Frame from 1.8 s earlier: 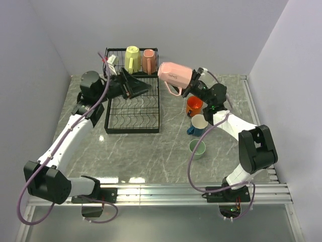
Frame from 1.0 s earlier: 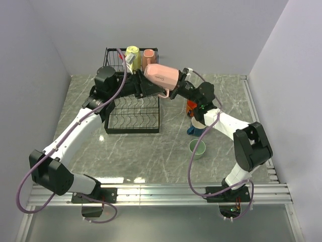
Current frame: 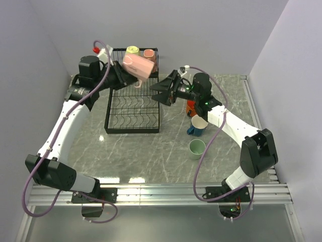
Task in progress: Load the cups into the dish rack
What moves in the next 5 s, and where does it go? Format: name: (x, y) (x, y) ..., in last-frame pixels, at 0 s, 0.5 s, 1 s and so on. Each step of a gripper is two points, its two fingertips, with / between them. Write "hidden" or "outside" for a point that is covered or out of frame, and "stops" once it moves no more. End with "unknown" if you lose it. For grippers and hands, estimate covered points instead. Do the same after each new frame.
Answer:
light pink mug: (138, 68) (116, 49) (111, 49) (112, 51) (109, 51) (111, 56) (114, 58) stops
robot's left gripper: (136, 80)/(137, 79) (112, 59)/(114, 58) (104, 68)/(107, 68) (103, 65)/(105, 64) (105, 62)/(107, 62) (108, 68)/(109, 67) (105, 69)/(117, 67) (103, 71)/(117, 68) (77, 86)/(95, 74) (96, 107)/(112, 98) (95, 113)/(111, 105)
robot's right gripper: (150, 88)/(151, 97) (149, 98)/(151, 106) (159, 111)/(163, 119) (167, 118)/(171, 126) (174, 122)/(178, 130) (177, 126)/(180, 134) (178, 126)/(182, 134) (179, 127)/(183, 135) (184, 96)/(192, 102) (195, 97)/(206, 102) (197, 101)/(206, 104)

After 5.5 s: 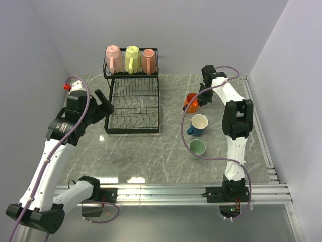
orange mug: (192, 103) (182, 80) (179, 72) (178, 77) (172, 81) (167, 83) (140, 82) (129, 97) (126, 96) (119, 91) (119, 90)
robot's left gripper: (96, 115)/(112, 106) (112, 103)/(127, 95) (155, 94)/(157, 88) (169, 91)/(168, 86) (172, 95)/(173, 92) (172, 100)/(172, 99) (141, 97)/(142, 96) (124, 112)/(126, 112) (122, 108)/(124, 108) (117, 107)/(129, 105) (113, 104)/(127, 101)
robot's right gripper: (199, 106)/(200, 106) (188, 88)/(189, 89) (180, 78)/(180, 78) (178, 82)/(178, 83) (174, 84)/(174, 84) (170, 89)/(174, 90) (184, 106)/(191, 109) (191, 124)/(199, 126) (196, 134)/(205, 137) (198, 135)/(207, 139) (199, 125)/(211, 130)

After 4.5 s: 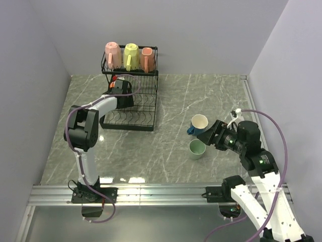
blue mug: (198, 126) (198, 126) (198, 126) (198, 122) (188, 108) (174, 90) (169, 89) (165, 89) (162, 90) (149, 96) (132, 103)
robot's left gripper: (117, 107)/(129, 105) (113, 104)/(127, 101) (110, 103)/(124, 99) (112, 112)/(126, 106) (139, 103)/(146, 97) (161, 99)/(161, 93) (167, 101)/(166, 94) (167, 100)/(166, 95) (166, 104)/(165, 102) (152, 105)/(153, 104) (129, 115)/(131, 115)
robot's right gripper: (198, 135)/(207, 139) (199, 125)/(211, 130) (200, 123)/(211, 127) (204, 126)/(205, 126) (197, 98)/(197, 98) (180, 91)/(181, 91) (174, 90)/(174, 90) (170, 89)/(171, 89) (166, 92)/(170, 93) (176, 109)/(185, 110) (189, 123)/(198, 124)

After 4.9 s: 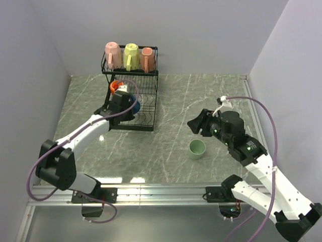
blue mug: (132, 103) hidden hidden hidden (138, 91) stops
pale green cup: (197, 149) (197, 149) (197, 149) (197, 149) (197, 149) (198, 149) (197, 149) (196, 149) (192, 148) (179, 113) (163, 97)
robot's left gripper: (130, 115)/(132, 114) (131, 112)/(133, 112) (135, 103)/(140, 103) (129, 104)/(141, 102) (121, 91)/(135, 88) (118, 98)/(132, 94) (117, 102)/(130, 98) (116, 101)/(130, 97) (115, 101)/(129, 97) (122, 97)/(135, 91) (141, 107)/(144, 102)
robot's right gripper: (189, 122)/(198, 123) (196, 130)/(205, 131) (199, 133)/(208, 135) (196, 132)/(205, 133) (195, 139)/(205, 140) (196, 144)/(206, 145) (196, 136)/(206, 137) (196, 144)/(206, 145) (198, 150)/(199, 150) (184, 113)/(185, 113) (162, 98)/(163, 99)

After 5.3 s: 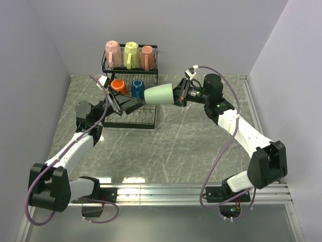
pale green cup: (159, 94) (155, 97) (154, 104) (149, 106) (130, 106) (120, 111) stops
robot's left gripper: (142, 104)/(140, 100) (150, 107)/(148, 103) (150, 106)/(151, 102) (145, 105)/(148, 101) (121, 97)/(132, 93) (111, 110)/(123, 108) (111, 112)/(123, 112) (108, 105)/(125, 104) (103, 94)/(121, 91) (97, 104)/(115, 100) (90, 117)/(107, 110)
robot's right gripper: (161, 98)/(161, 98) (156, 101)/(156, 102) (155, 109)/(155, 109) (156, 109)/(162, 116) (176, 123)/(186, 128) (178, 129)/(188, 134) (178, 130)/(189, 134) (178, 127)/(189, 132) (178, 131)/(189, 135) (178, 136)/(188, 140) (186, 150)/(193, 151)

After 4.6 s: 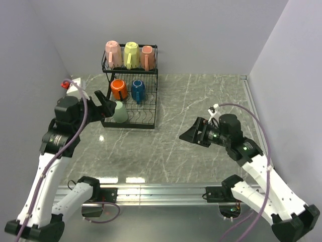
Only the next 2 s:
robot's left gripper: (97, 107)/(115, 103) (85, 124)/(101, 116) (81, 130)/(97, 123) (88, 129)/(104, 123) (90, 121)/(107, 116)
robot's right gripper: (180, 136)/(189, 139) (189, 153)/(195, 153) (194, 161)/(201, 161) (196, 161)/(203, 162) (197, 154)/(205, 154)

